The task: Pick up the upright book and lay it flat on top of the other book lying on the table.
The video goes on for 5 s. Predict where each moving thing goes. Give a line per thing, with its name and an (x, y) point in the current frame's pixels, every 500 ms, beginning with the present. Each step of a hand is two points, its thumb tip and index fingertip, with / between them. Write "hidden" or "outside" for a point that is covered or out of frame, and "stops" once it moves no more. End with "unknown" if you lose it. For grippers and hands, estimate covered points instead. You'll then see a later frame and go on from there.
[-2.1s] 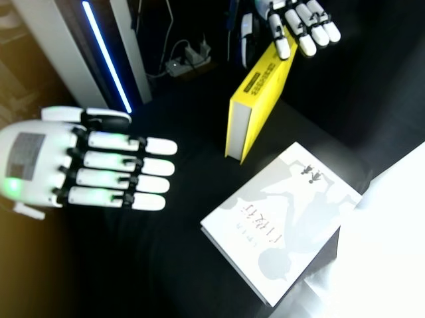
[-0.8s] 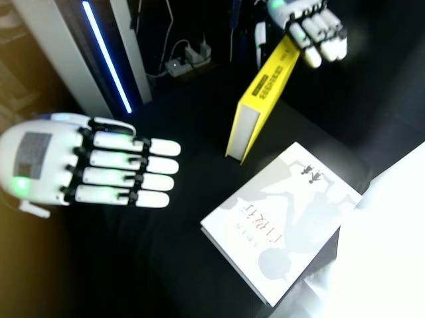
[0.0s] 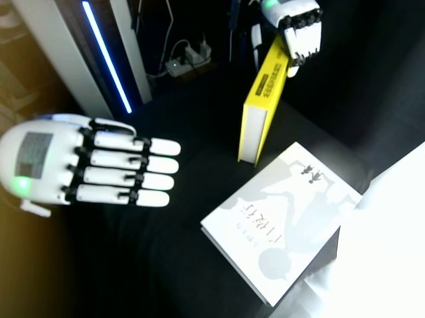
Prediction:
yellow book: (265, 101) (273, 87) (277, 77) (270, 81) (262, 85) (254, 89) (243, 90) (245, 89) (252, 79) (259, 90) (266, 107)
left robot hand: (134, 131)/(179, 148) (134, 133)/(179, 149) (135, 134)/(180, 148) (164, 116)/(207, 117) (193, 97)/(235, 85) (214, 84)/(253, 64) (209, 88)/(239, 81) (208, 87)/(239, 81) (207, 79)/(238, 66) (213, 82)/(244, 67) (221, 88)/(253, 71)
right robot hand: (259, 70)/(291, 75) (262, 54)/(294, 56) (260, 42)/(294, 40) (253, 43)/(286, 44) (246, 44)/(278, 48) (239, 45)/(268, 50) (231, 42)/(255, 51) (232, 40)/(258, 45) (236, 30)/(269, 16) (239, 34)/(275, 13) (243, 41)/(281, 16)

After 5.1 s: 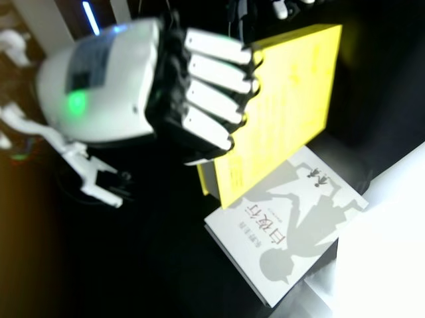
yellow book: (268, 111) (266, 144) (248, 143) (240, 140) (251, 147) (258, 164) (265, 196) (272, 184) (278, 180) (280, 187) (286, 197)
left robot hand: (222, 89)/(254, 72) (224, 111)/(259, 93) (203, 143)/(228, 144) (199, 142)/(225, 144) (208, 148)/(235, 150) (224, 127)/(259, 111) (234, 152)/(271, 134) (232, 172)/(265, 168) (230, 185)/(262, 191) (232, 189)/(263, 195) (234, 197)/(269, 208)
right robot hand: (244, 42)/(282, 17) (252, 48)/(290, 15) (250, 46)/(288, 17) (253, 46)/(290, 16) (255, 45)/(290, 17) (252, 44)/(290, 17) (254, 47)/(292, 21) (257, 48)/(292, 20) (259, 48)/(294, 19) (259, 46)/(297, 18) (259, 46)/(297, 18)

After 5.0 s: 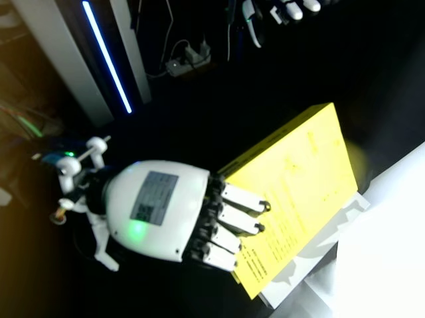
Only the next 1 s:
yellow book: (286, 197) (277, 201) (267, 205)
left robot hand: (234, 197)/(269, 208) (199, 158)/(250, 177) (163, 119)/(230, 146)

